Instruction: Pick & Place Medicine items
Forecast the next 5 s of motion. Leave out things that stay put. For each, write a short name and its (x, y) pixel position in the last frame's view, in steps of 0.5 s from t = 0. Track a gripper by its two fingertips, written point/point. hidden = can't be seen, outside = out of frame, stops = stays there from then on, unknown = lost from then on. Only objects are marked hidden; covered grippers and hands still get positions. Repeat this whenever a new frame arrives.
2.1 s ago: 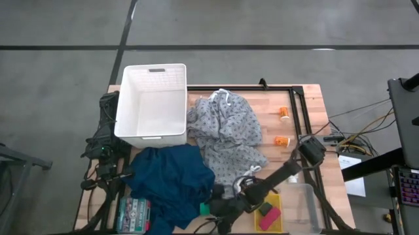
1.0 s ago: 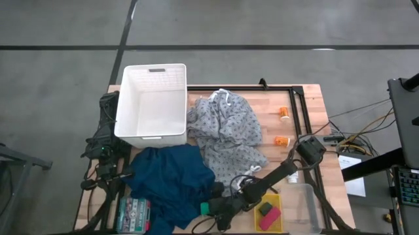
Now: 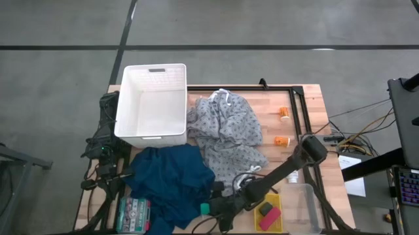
green sponge block: (207, 208) (215, 203) (231, 202) (250, 203) (260, 203) (266, 204) (264, 206) stops
robot's right gripper: (207, 214)/(206, 204) (217, 208)/(215, 198) (234, 205)/(232, 195) (252, 207)/(248, 197) (268, 209)/(263, 200) (269, 208)/(265, 199) (267, 209)/(262, 201) (267, 212)/(261, 201) (267, 214)/(260, 201) (263, 216)/(256, 202) (241, 213)/(235, 197)

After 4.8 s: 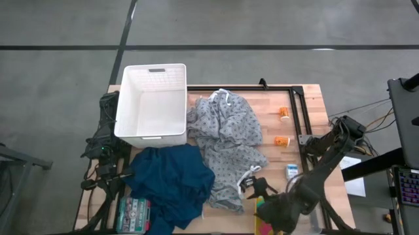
robot's right gripper: (253, 213)/(247, 198) (229, 213)/(222, 197) (229, 215)/(219, 201) (221, 197)/(212, 184) (235, 183)/(226, 170) (242, 170)/(234, 156) (241, 167)/(234, 154) (240, 160)/(237, 147) (247, 157)/(248, 145) (262, 155)/(264, 143) (277, 152)/(280, 140)

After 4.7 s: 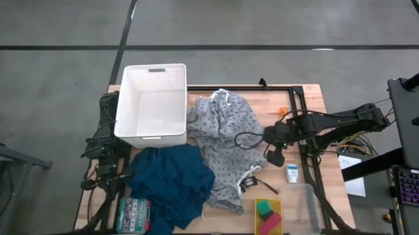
robot's right gripper: (267, 155)/(270, 143) (278, 150)/(282, 138) (279, 150)/(283, 137) (280, 144)/(283, 132) (279, 147)/(283, 134) (280, 147)/(283, 135) (280, 148)/(283, 136) (280, 148)/(283, 137) (279, 146)/(281, 139) stops

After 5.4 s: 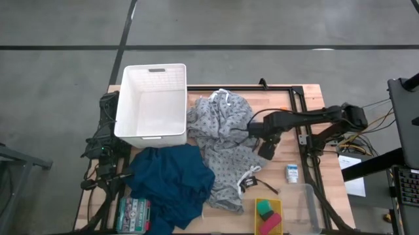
orange pill bottle: (268, 138) (266, 157) hidden hidden hidden hidden hidden hidden hidden hidden (290, 203)
robot's right gripper: (268, 148)/(271, 141) (260, 164)/(262, 156) (274, 187)/(272, 177) (290, 199)/(286, 189) (295, 207)/(290, 198) (299, 207)/(294, 198) (298, 205)/(293, 197) (297, 205)/(292, 197) (298, 209)/(290, 195) (295, 212)/(287, 196) (273, 206)/(267, 189)

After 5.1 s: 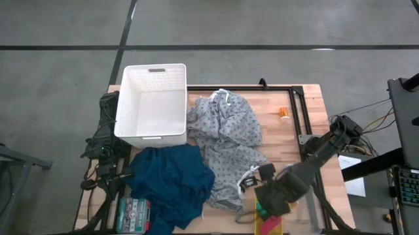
robot's right gripper: (267, 199)/(262, 182) (234, 169)/(234, 152) (217, 155)/(222, 141) (218, 161)/(215, 145) (215, 159)/(214, 144) (211, 150)/(217, 139) (210, 149)/(216, 138) (221, 136)/(224, 121) (221, 125)/(228, 113) (233, 120)/(244, 113) (244, 109)/(256, 102)

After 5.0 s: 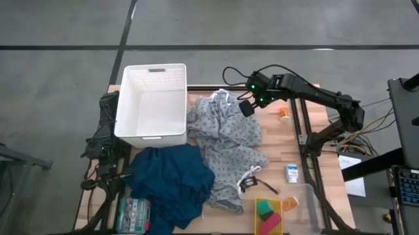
orange pill bottle: (284, 114) (284, 114) (284, 114) (284, 114) (284, 114) (284, 114) (284, 114) (284, 114) (284, 114) (283, 110) (280, 104)
robot's right gripper: (244, 109)/(256, 102) (256, 101)/(269, 95) (266, 106)/(279, 100) (277, 114)/(290, 108) (277, 115)/(291, 110) (277, 117)/(291, 112) (277, 115)/(289, 111) (280, 117)/(288, 115) (280, 116)/(286, 115) (279, 116)/(285, 114) (274, 108)/(280, 107)

